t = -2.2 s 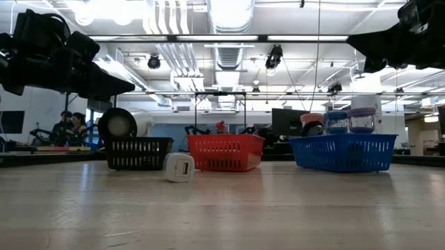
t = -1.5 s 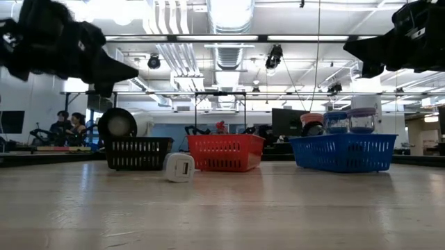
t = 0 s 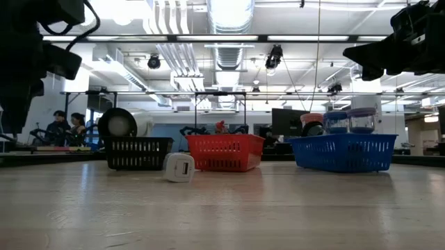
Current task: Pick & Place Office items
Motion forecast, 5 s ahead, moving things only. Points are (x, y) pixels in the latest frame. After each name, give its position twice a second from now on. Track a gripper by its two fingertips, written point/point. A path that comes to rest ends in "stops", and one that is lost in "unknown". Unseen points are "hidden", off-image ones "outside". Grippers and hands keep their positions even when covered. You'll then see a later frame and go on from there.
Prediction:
small light-blue and white item: hidden hidden hidden hidden hidden hidden hidden (43, 128) (104, 83) (109, 52) (116, 42)
robot's left gripper: (24, 127)/(21, 122) (0, 150)/outside outside (1, 151)/outside outside outside outside (39, 141)/(19, 144) (138, 61)/(124, 52) (128, 25)/(117, 12) (120, 37)/(110, 26)

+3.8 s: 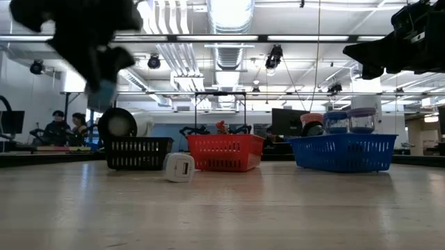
small light-blue and white item: (102, 95) (107, 65) (112, 34) (123, 54) (133, 75) (144, 95) hidden hidden hidden hidden hidden
robot's left gripper: (111, 104)/(96, 99) (132, 31)/(119, 20) (123, 35)/(114, 23) (119, 31)/(110, 18) (139, 28)/(139, 20) (152, 93)/(151, 92) (151, 143)/(149, 145) (158, 119)/(154, 120) (154, 54)/(149, 51) (143, 69)/(142, 69) (134, 83)/(134, 82)

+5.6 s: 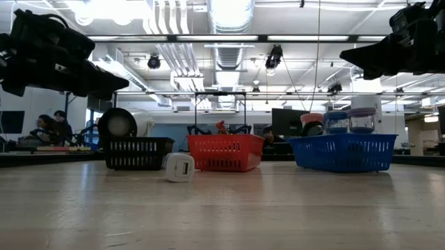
teal rectangular block: hidden hidden hidden hidden hidden hidden hidden hidden (170, 119) (171, 63) (161, 25)
robot's left gripper: (128, 83)/(128, 83) (129, 79)/(129, 79) (130, 72)/(130, 72) (147, 74)/(147, 74) (159, 109)/(159, 109) (161, 136)/(159, 138) (163, 149)/(161, 151) (158, 160)/(157, 161) (167, 145)/(167, 146) (181, 63)/(181, 62) (169, 24)/(168, 22)
robot's right gripper: (341, 55)/(340, 55) (338, 52)/(338, 53) (317, 58)/(317, 58) (309, 57)/(309, 57) stops

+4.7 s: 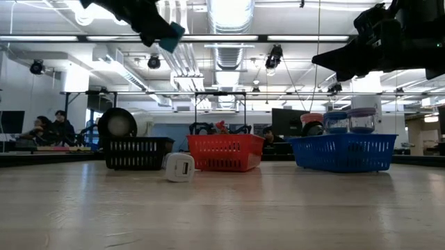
teal rectangular block: (172, 37) (155, 19) (153, 19) (152, 21) (150, 22) (161, 13) (182, 5) (198, 6) (203, 6) stops
robot's left gripper: (179, 42)/(178, 40) (163, 18)/(162, 15) (156, 18)/(155, 15) (156, 19)/(155, 16) (157, 21)/(155, 17) (166, 11)/(164, 7) outside (204, 4)/outside (212, 1)/outside stops
robot's right gripper: (312, 59)/(312, 59) (312, 59)/(312, 59) (311, 57)/(311, 57) (305, 59)/(305, 59) (289, 42)/(288, 42) (249, 26)/(245, 25) (213, 13)/(216, 1) (206, 10)/outside (207, 16)/outside (209, 15)/outside (208, 19)/outside

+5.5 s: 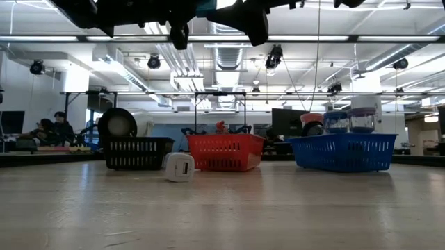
robot's left gripper: (213, 0)/outside (213, 1)/outside (213, 5)/outside (214, 9)/outside (215, 13)/outside (191, 6)/outside (154, 30)/(146, 15) (136, 56)/(131, 48) (132, 65)/(131, 65) stops
robot's right gripper: (208, 16)/outside (206, 18)/outside (204, 22)/outside (203, 23)/(208, 1) (204, 21)/outside (210, 0)/outside outside outside (316, 2)/(312, 13) (338, 27)/(332, 38) (338, 31)/(332, 42)

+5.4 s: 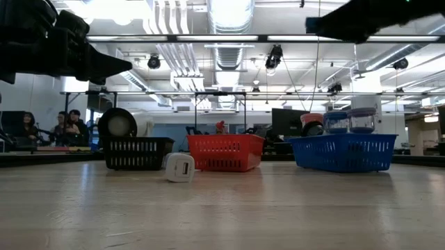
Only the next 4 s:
teal rectangular block: (315, 25) (274, 49) (238, 83) (234, 125) hidden hidden hidden hidden hidden
red plastic basket: (225, 152) (225, 152) (225, 152) (225, 152) (231, 152) (238, 152) stops
robot's right gripper: (316, 24)/(316, 32) (278, 46)/(278, 52) (244, 80)/(244, 83) (240, 114)/(240, 115) (237, 128)/(237, 127) (238, 148)/(238, 146) (238, 131)/(238, 130) outside/(247, 6) outside

